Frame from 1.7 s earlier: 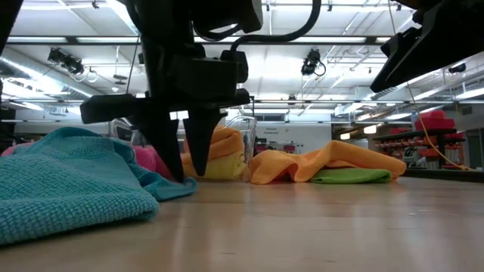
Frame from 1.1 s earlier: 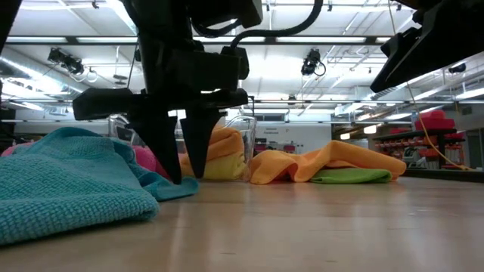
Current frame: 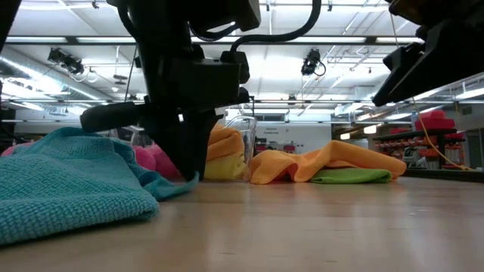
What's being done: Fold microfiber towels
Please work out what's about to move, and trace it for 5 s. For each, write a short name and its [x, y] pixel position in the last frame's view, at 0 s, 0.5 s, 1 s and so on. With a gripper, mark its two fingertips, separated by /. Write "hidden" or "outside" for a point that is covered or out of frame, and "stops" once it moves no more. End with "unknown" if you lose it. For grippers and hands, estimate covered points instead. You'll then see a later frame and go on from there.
teal microfiber towel: [76, 185] [179, 177] [272, 153] [303, 138] [293, 138] [279, 140] [266, 143] [277, 140] [293, 135] [310, 130] [318, 170]
robot's left gripper: [200, 179]/[193, 182] [235, 134]/[235, 134] [273, 53]/[273, 53] [280, 22]/[280, 22] [252, 28]/[252, 28] [240, 42]/[240, 42] [233, 41]/[233, 41] [234, 42]/[233, 42] [233, 43]/[233, 42] [220, 35]/[220, 34] [212, 100]/[211, 100]
robot's right gripper: [391, 101]/[376, 105] [387, 93]/[371, 98] [382, 84]/[367, 91] [375, 64]/[359, 73] [363, 29]/[348, 40] [338, 67]/[327, 71] [314, 142]/[306, 137] [275, 185]/[266, 176] [329, 208]/[327, 208] outside outside

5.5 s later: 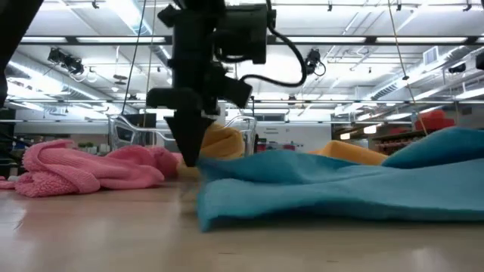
teal microfiber towel: [352, 185] [347, 188] [344, 190] [344, 190] [345, 190] [346, 190] [346, 190] [332, 187] [314, 172] [302, 155] [300, 147]
robot's left gripper: [191, 166]/[190, 166] [193, 163]/[189, 166] [201, 156]/[192, 160] [204, 156]/[198, 160] [209, 155]/[202, 160] [209, 171]/[199, 179] [210, 168]/[205, 174] [190, 145]/[189, 145] [180, 112]/[180, 112] [166, 110]/[165, 110] [163, 109]/[162, 110]
robot's right gripper: outside outside [446, 142]/[435, 139] [423, 168]/[415, 170] [426, 186]/[419, 186] [422, 186]/[421, 186] [421, 185]/[421, 185] [422, 157]/[422, 157] [389, 101]/[388, 101] [388, 77]/[388, 77] [363, 73]/[362, 73]

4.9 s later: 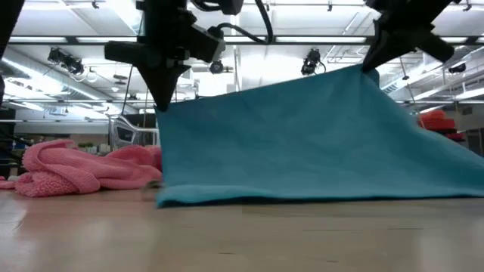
teal microfiber towel: [302, 146] [293, 143] [290, 115] [285, 113] [270, 147] [266, 166] [269, 174] [272, 183] [280, 186] [281, 192] [281, 192]
pink microfiber towel: [89, 169] [87, 169] [76, 169] stops
robot's left gripper: [162, 109]/[161, 110] [162, 112]/[162, 112] outside outside [152, 50]/[152, 50] [158, 108]/[158, 108] [139, 120]/[136, 120] [116, 146]/[112, 145] [117, 161]/[112, 161] [118, 182]/[95, 181] [134, 169]/[98, 169]
robot's right gripper: [364, 70]/[364, 70] [369, 92]/[369, 91] outside outside [390, 66]/[389, 66] [365, 113]/[364, 113] [391, 106]/[390, 106] [448, 123]/[446, 123] outside outside outside/[460, 112]

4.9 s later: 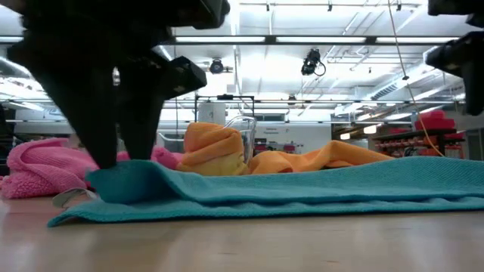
teal microfiber towel: [281, 192] [281, 192] [281, 193] [281, 193] [277, 188] [272, 186] [273, 193] [270, 193] stops
robot's left gripper: [139, 168]/[106, 168] [145, 163]/[111, 164] [135, 188]/[101, 196] [126, 190]/[117, 192] [126, 143]/[124, 143] [96, 131]/[95, 131] [58, 196]/[56, 196] [64, 176]/[62, 176] [35, 209]/[25, 210] [66, 182]/outside [136, 192]/[113, 199]
robot's right gripper: outside/[476, 113] [429, 98]/[414, 98] [423, 96]/[409, 96] [419, 95]/[406, 94] [419, 95]/[406, 94] [419, 95]/[406, 94] [419, 95]/[406, 94] [419, 95]/[406, 94] [419, 95]/[406, 94] [423, 111]/[410, 109] [473, 175]/[448, 173]

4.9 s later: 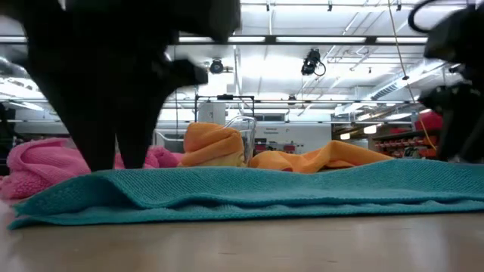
teal microfiber towel: [268, 193] [268, 194] [268, 196] [257, 197] [239, 195] [238, 195] [238, 195] [274, 193] [291, 193] stops
robot's left gripper: [135, 174]/[108, 180] [121, 214]/[101, 222] [111, 220]/[95, 226] [100, 219]/[86, 225] [61, 210]/[47, 215] [86, 158]/[69, 161] [85, 155]/[71, 156] [94, 156]/[82, 157] [179, 146]/[140, 160] [199, 179]/[163, 198] [194, 201]/[166, 217]
robot's right gripper: [466, 161]/[442, 160] outside/[482, 194] outside [461, 168]/[445, 164] [454, 135]/[434, 135] [437, 127]/[414, 129] [402, 197]/[390, 196] [389, 194]/[377, 189] [389, 130]/[380, 129] [395, 113]/[385, 112] [393, 111]/[383, 111]

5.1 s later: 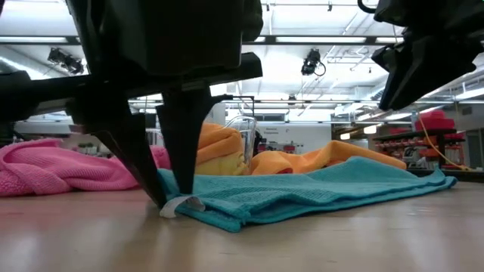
teal microfiber towel: [291, 193] [291, 189] [222, 188] [166, 206] [157, 192] [170, 192] [181, 197] [189, 202] stops
robot's left gripper: [190, 204]/[170, 215] [163, 187]/[162, 187] [53, 153]/[53, 153] outside [81, 123]/[80, 123] [146, 154]/[145, 154] [165, 176]/[162, 176] [192, 188]/[171, 194] [179, 149]/[143, 150] [147, 127]/[130, 125] [150, 150]/[136, 149]
robot's right gripper: [394, 109]/[383, 110] [400, 119]/[387, 119] [397, 115]/[384, 116] [397, 113]/[384, 114] [396, 112]/[383, 113] [395, 111]/[382, 112] [394, 109]/[380, 110] [393, 108]/[380, 109] [392, 107]/[379, 108] [394, 105]/[380, 107] [390, 101]/[377, 104]

